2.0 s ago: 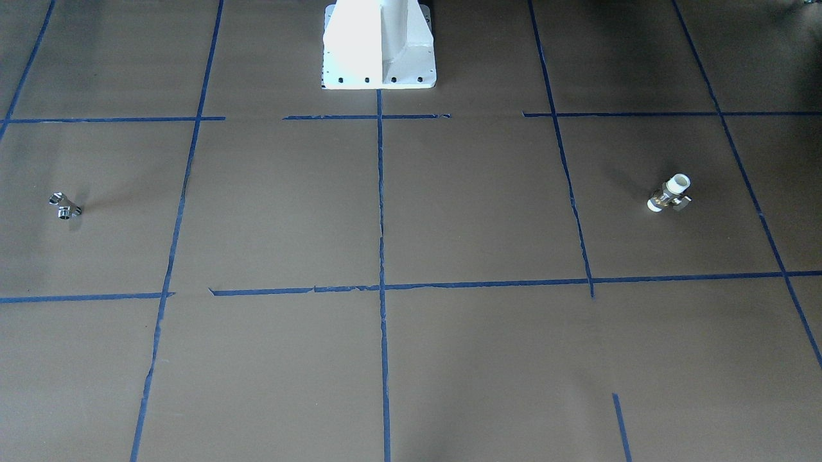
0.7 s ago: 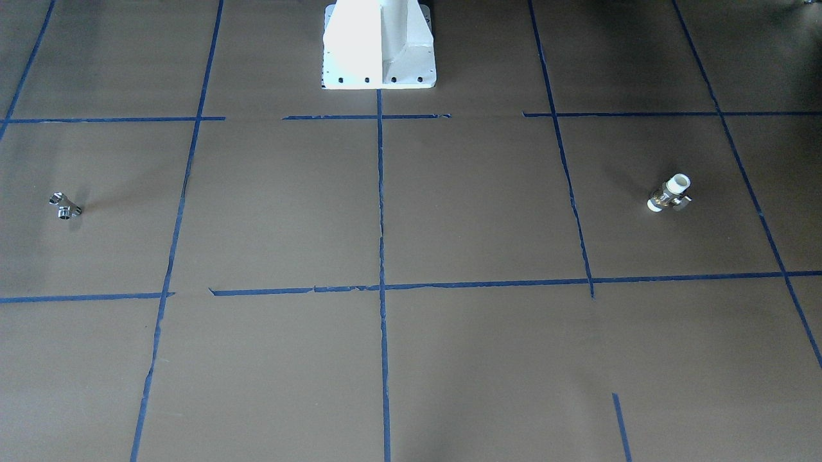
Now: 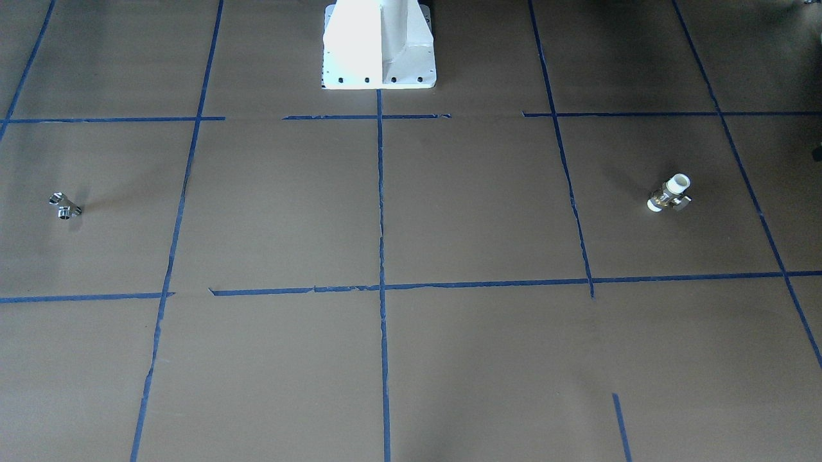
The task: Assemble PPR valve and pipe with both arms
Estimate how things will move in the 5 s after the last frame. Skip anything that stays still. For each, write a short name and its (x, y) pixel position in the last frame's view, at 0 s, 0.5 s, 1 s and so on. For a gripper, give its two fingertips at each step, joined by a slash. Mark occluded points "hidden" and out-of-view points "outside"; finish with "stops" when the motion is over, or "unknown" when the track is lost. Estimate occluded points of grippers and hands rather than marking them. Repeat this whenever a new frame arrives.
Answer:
white PPR valve: (669, 193) (669, 193) (669, 193) (669, 193) (669, 193) (669, 193) (669, 193) (640, 194) (589, 197) (506, 192) (411, 183)
robot's left gripper: outside/(819, 158) (815, 167)/(773, 160) (745, 169)/(702, 162) (711, 174)/(669, 171) (697, 177)/(656, 175) (694, 181)/(657, 180) (684, 185)/(663, 185) (663, 188)/(647, 187) (591, 191)/(575, 188) (478, 174)/(461, 172) (413, 177)/(395, 175)

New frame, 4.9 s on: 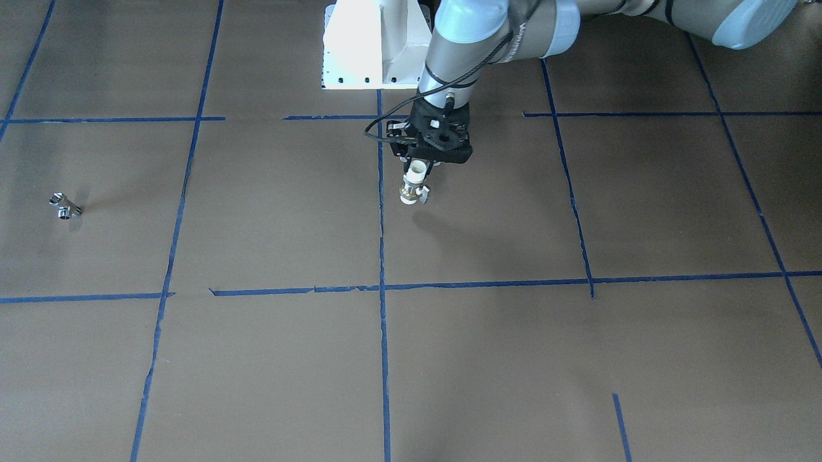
white PPR valve: (414, 182) (402, 187) (390, 192) (381, 195) stops
robot's left gripper: (422, 173)/(404, 171) (389, 189)/(371, 187) (388, 188)/(370, 188) (387, 184)/(368, 184) (395, 180)/(357, 179) (400, 164)/(352, 160) (430, 154)/(379, 150) (460, 158)/(409, 157) (467, 159)/(417, 159) stops
robot's right gripper: outside outside outside outside outside outside (53, 199)/(6, 207) (78, 203)/(31, 206) (85, 203)/(38, 206) (77, 201)/(44, 204) (69, 199)/(55, 200)

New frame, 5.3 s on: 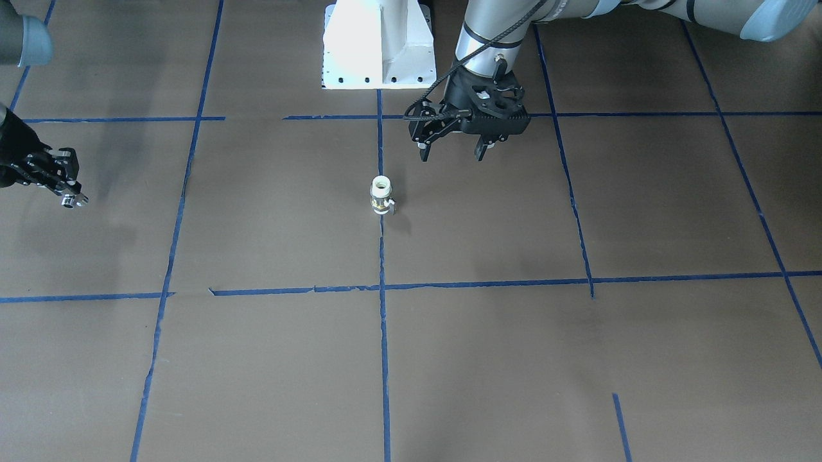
chrome pipe fitting: (71, 195) (180, 188) (288, 181) (355, 177) (384, 176) stops
robot's left gripper: (473, 160)/(423, 160) (511, 160)/(461, 160) (541, 163)/(492, 162) (558, 164)/(510, 164) (558, 163)/(510, 163) (556, 162)/(508, 162) (554, 162)/(506, 162) (554, 162)/(506, 162) (554, 162)/(506, 162) (554, 162)/(506, 162) (567, 164)/(519, 162)
robot's right gripper: (77, 191)/(63, 193) (161, 191)/(148, 192) (303, 177)/(289, 175) (379, 175)/(364, 173) (398, 173)/(384, 170) (394, 174)/(380, 170) (390, 175)/(376, 171) (389, 175)/(375, 170) (393, 174)/(371, 167) (394, 162)/(348, 149) (303, 154)/(254, 145)

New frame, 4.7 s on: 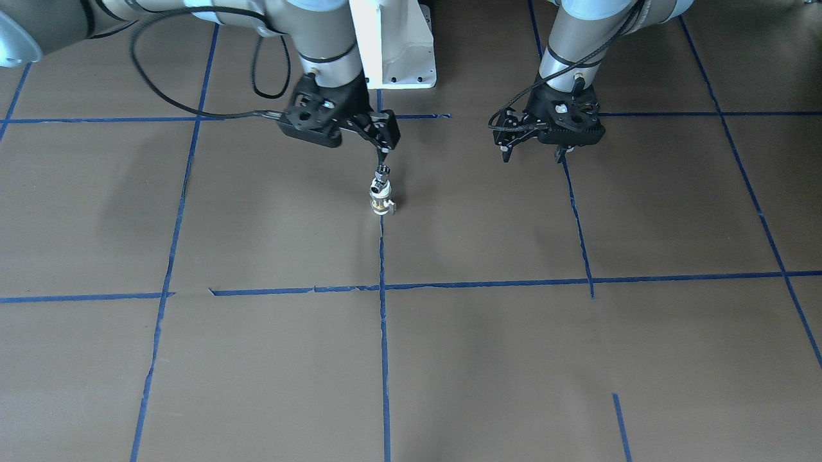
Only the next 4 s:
robot's left gripper: (555, 162)/(507, 161) (593, 168)/(544, 164) (678, 171)/(626, 161) (768, 160)/(715, 146) outside/(813, 151) outside outside outside outside
robot's right gripper: (359, 155)/(311, 143) (251, 158)/(200, 151) (138, 173)/(81, 171) outside outside outside outside outside outside

